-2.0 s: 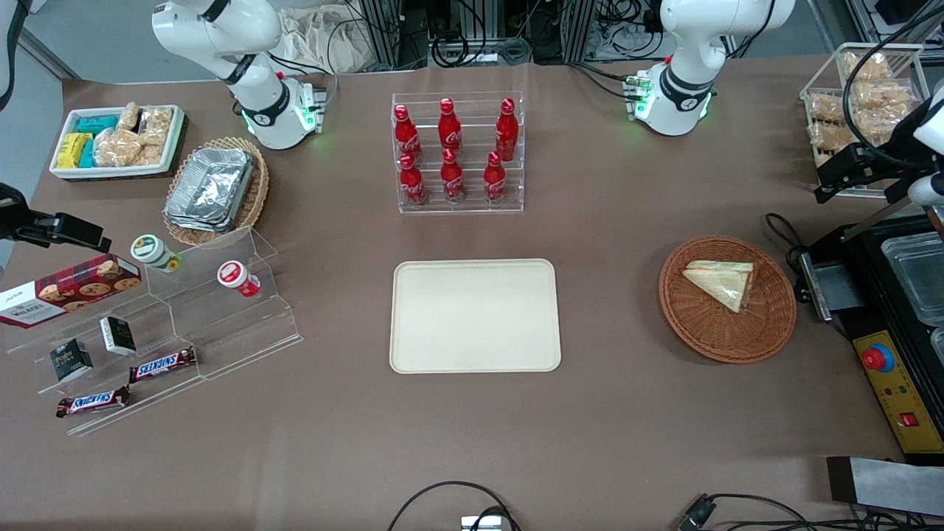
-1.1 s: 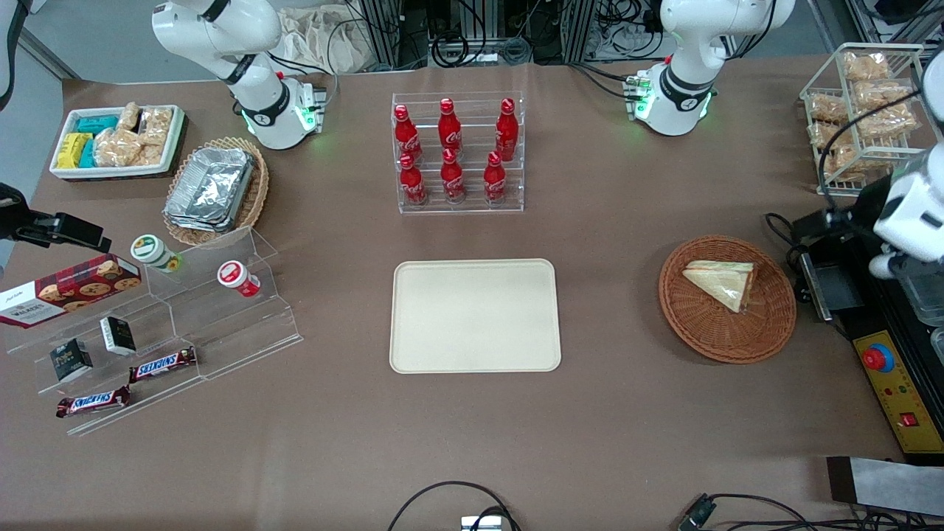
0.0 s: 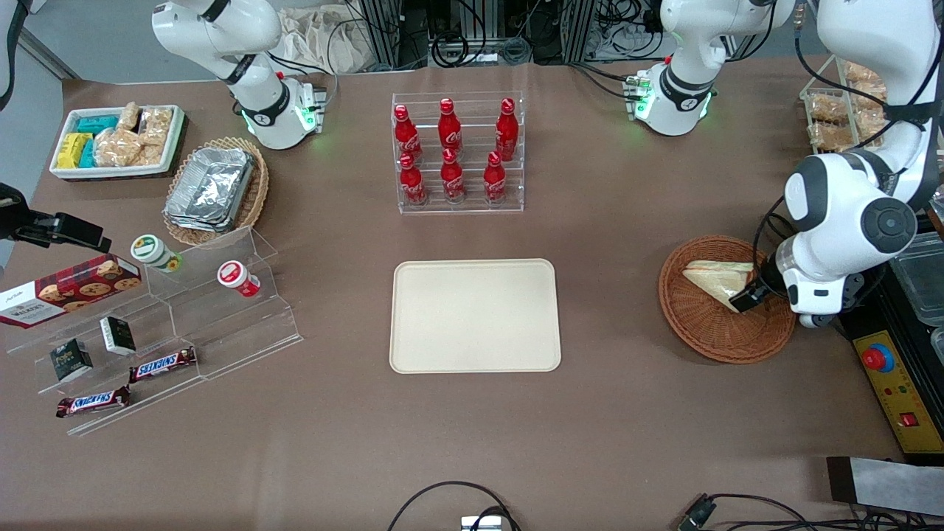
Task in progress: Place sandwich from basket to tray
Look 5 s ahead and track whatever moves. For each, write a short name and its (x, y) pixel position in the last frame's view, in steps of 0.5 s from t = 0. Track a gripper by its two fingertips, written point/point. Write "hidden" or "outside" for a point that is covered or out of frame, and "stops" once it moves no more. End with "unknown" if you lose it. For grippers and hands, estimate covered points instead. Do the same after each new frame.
wrapped triangular sandwich: (721, 283) (721, 283) (721, 283) (721, 283) (721, 283) (722, 282) (728, 277) (716, 277) (672, 280) (620, 284) (570, 288)
gripper: (734, 301)/(761, 272) (730, 293)/(755, 263) (735, 292)/(758, 262) (732, 292)/(753, 262) (726, 289)/(747, 261) (730, 284)/(740, 270) (738, 277)/(743, 270) (733, 277)/(741, 270) (684, 276)/(697, 272) (625, 272)/(638, 271) (567, 273)/(580, 272)

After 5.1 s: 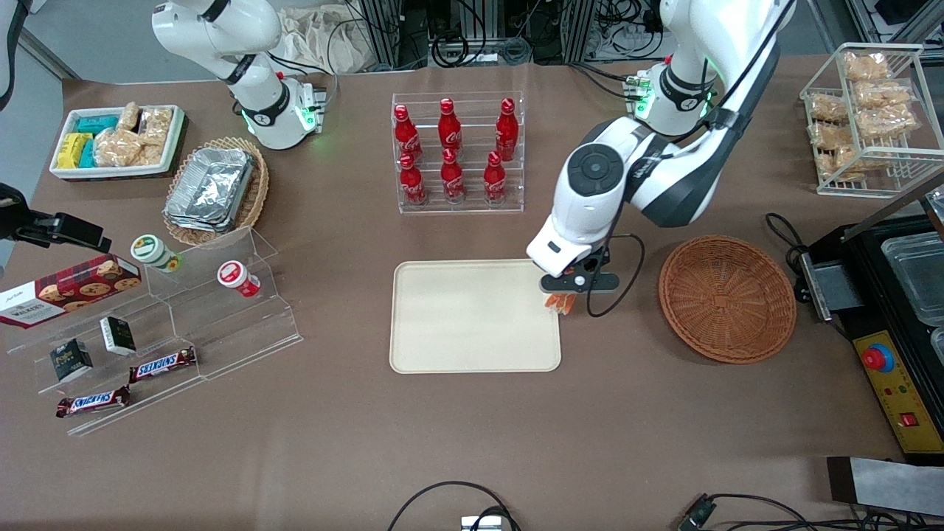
wrapped triangular sandwich: (561, 288) (536, 296) (527, 299) (527, 299) (527, 299) (527, 299) hidden (527, 299) stops
gripper: (560, 274)/(573, 274) (531, 288)/(544, 287) (523, 295)/(535, 294) (522, 299)/(535, 299) (516, 299)/(538, 298) (506, 304)/(546, 302) (521, 323)/(564, 318) (571, 338)/(618, 324) (627, 350)/(676, 331) (694, 341)/(746, 326) (737, 331)/(792, 322)

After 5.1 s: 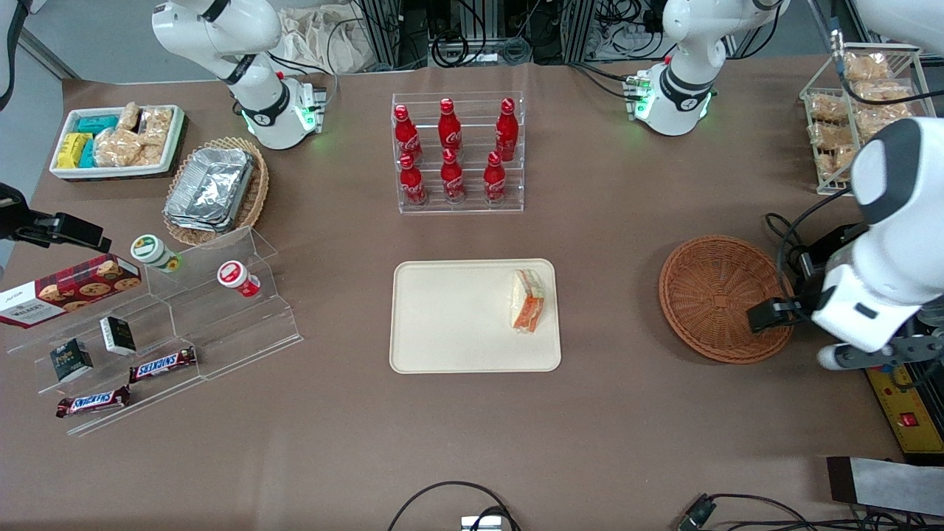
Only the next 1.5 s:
gripper: (756, 327)/(812, 320) (811, 298)/(873, 295) (817, 246)/(881, 247) (814, 207)/(880, 208)

